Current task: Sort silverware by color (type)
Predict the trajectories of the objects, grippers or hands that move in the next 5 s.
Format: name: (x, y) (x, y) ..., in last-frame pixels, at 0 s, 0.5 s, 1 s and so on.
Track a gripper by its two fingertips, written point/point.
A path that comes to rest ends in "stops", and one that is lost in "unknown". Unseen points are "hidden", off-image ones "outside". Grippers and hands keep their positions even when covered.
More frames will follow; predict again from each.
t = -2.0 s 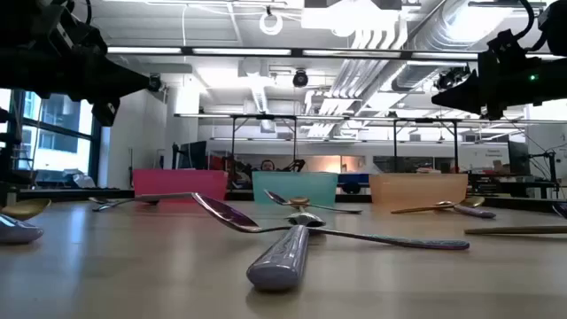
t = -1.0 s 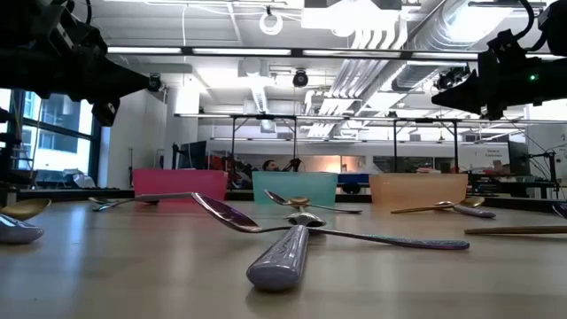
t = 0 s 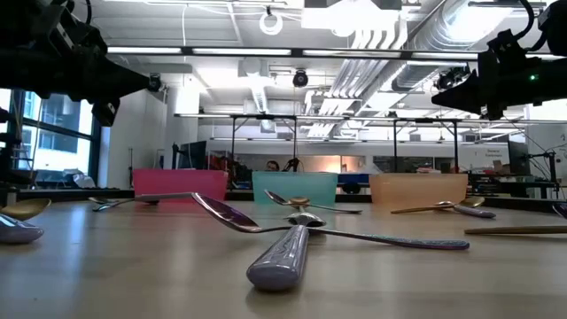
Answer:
iridescent metal spoon: (311, 205) (311, 205) (311, 205) (311, 205) (311, 205) (311, 205) (313, 205) (312, 198) (366, 149) (409, 152) hidden
robot's left gripper: (150, 84)/(150, 84) (156, 81)/(156, 81) (156, 85)/(156, 85) (156, 85)/(156, 85) (156, 88)/(156, 88) (156, 88)/(156, 88) (156, 89)/(156, 89) (157, 89)/(157, 89) (157, 91)/(157, 91) (158, 83)/(158, 83) (158, 74)/(158, 74)
robot's right gripper: (432, 102)/(432, 102) (432, 93)/(432, 93) (414, 84)/(414, 84) (366, 96)/(367, 98) (322, 159)/(328, 163) (310, 203)/(316, 206) (319, 212)/(321, 212) (319, 199)/(319, 199) (368, 144)/(368, 144) (421, 156)/(421, 156) (423, 179)/(423, 179)

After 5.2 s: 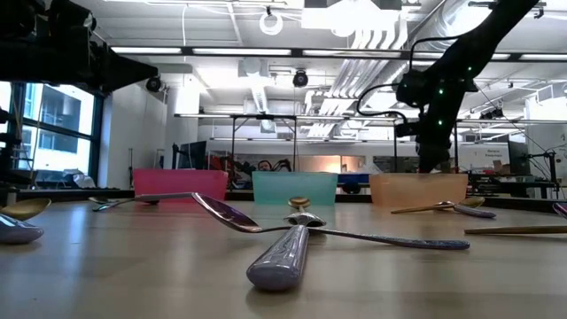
robot's left gripper: (158, 72)/(158, 72) (158, 70)/(158, 70) (158, 78)/(158, 78) (158, 81)/(158, 81) (158, 82)/(158, 82) (162, 90)/(162, 90) (167, 111)/(167, 111) (164, 138)/(162, 137) (172, 163)/(170, 165) (180, 190)/(178, 196) (182, 202)/(181, 204)
robot's right gripper: (421, 180)/(421, 180) (420, 197)/(420, 197) (409, 176)/(409, 176) (410, 174)/(410, 173) (397, 153)/(399, 153) (382, 147)/(382, 148) (359, 122)/(359, 122) (330, 132)/(330, 132) (326, 132)/(326, 133) (329, 137)/(328, 138) (330, 139)/(330, 139)

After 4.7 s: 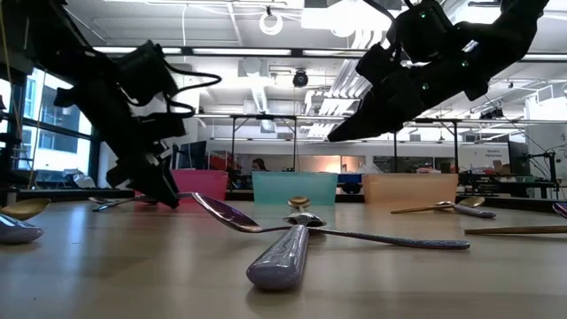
gray-handled silver spoon: (144, 198) (144, 188) (176, 149) hidden hidden hidden hidden hidden hidden hidden hidden
gold spoon: (440, 206) (440, 206) (440, 206) (440, 206) (440, 206) (440, 206) (440, 206) (440, 206) (440, 206) (429, 194) (335, 117)
robot's left gripper: (180, 200)/(178, 206) (188, 195)/(188, 196) (214, 144)/(214, 144) (210, 174)/(210, 174) (208, 161)/(212, 163) (220, 126)/(220, 126) (218, 129)/(218, 129) stops
robot's right gripper: (330, 139)/(330, 139) (330, 139)/(330, 139) (330, 138)/(329, 139) (328, 137)/(328, 138) (346, 112)/(346, 113) (359, 113)/(360, 113) (344, 131)/(345, 133) (431, 182)/(430, 183) (447, 215)/(443, 213) (426, 197)/(426, 197) (333, 120)/(333, 120)

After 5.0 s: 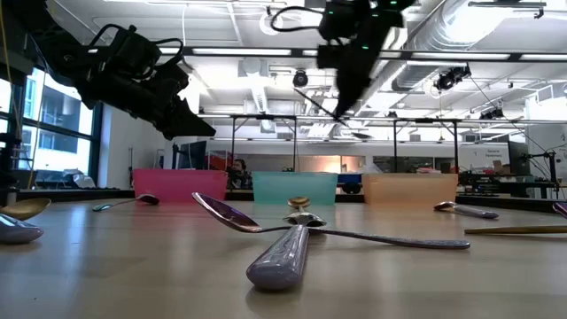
gold spoon: (335, 117) (294, 152) hidden hidden hidden hidden hidden hidden hidden hidden hidden
gray-handled silver spoon: (14, 229) (14, 229) (14, 229) (14, 229) (14, 229) (14, 229) (14, 229) (14, 229) (14, 229) (13, 230) (28, 199)
robot's left gripper: (215, 133)/(215, 133) (215, 133)/(215, 133) (215, 133)/(215, 133) (215, 133)/(215, 133) (213, 138)/(213, 138) (211, 141)/(211, 141) (204, 147)/(204, 147) (141, 155)/(137, 154) (69, 146)/(40, 136) (14, 213)/outside outside
robot's right gripper: (333, 120)/(333, 120) (296, 158)/(297, 158) (301, 187)/(301, 187) (294, 180)/(296, 181) (252, 150)/(252, 150) (226, 132)/(226, 132) (271, 112)/(271, 112) (303, 112)/(303, 112) stops

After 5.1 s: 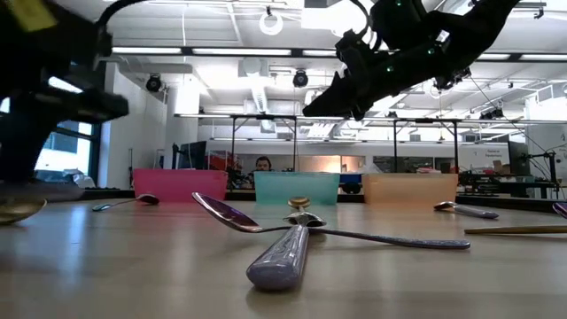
gray-handled silver spoon: (32, 191) (159, 121) (186, 139) hidden hidden hidden hidden hidden hidden hidden hidden
robot's left gripper: (17, 197)/(6, 197) (167, 124)/(166, 124) (187, 140)/(188, 140) (185, 177)/(185, 177) (188, 165)/(191, 168) (211, 120)/(212, 120) (218, 81)/(218, 81) (220, 75)/(220, 75) (203, 96)/(203, 96) (193, 112)/(193, 112) (184, 125)/(184, 125)
robot's right gripper: (303, 114)/(303, 114) (303, 114)/(303, 114) (304, 115)/(304, 115) (304, 116)/(304, 116) (304, 116)/(304, 116) (304, 116)/(304, 116) (304, 116)/(304, 116) (304, 116)/(304, 116) (304, 115)/(304, 115) (300, 111)/(300, 111) (322, 122)/(322, 122)

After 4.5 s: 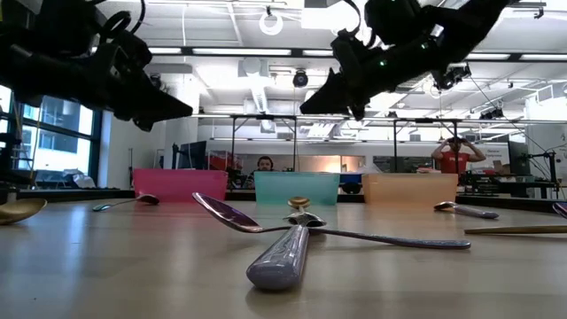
gold spoon: (524, 230) (524, 230) (524, 230) (518, 221) (484, 176) (450, 131) hidden hidden hidden hidden hidden
robot's left gripper: (193, 112)/(193, 112) (184, 125)/(184, 125) (184, 125)/(184, 125) (183, 125)/(183, 125) (183, 126)/(183, 126) (183, 128)/(183, 128) (188, 126)/(188, 126) (188, 126)/(188, 126) (186, 132)/(186, 132) (180, 145)/(180, 145) (180, 146)/(180, 146)
robot's right gripper: (300, 111)/(300, 111) (322, 122)/(322, 122) (440, 131)/(442, 140) outside outside (440, 138)/(440, 138) (321, 89)/(321, 89) (291, 150)/(291, 150) (297, 182)/(298, 182) (283, 135)/(284, 136) (258, 120)/(258, 121)

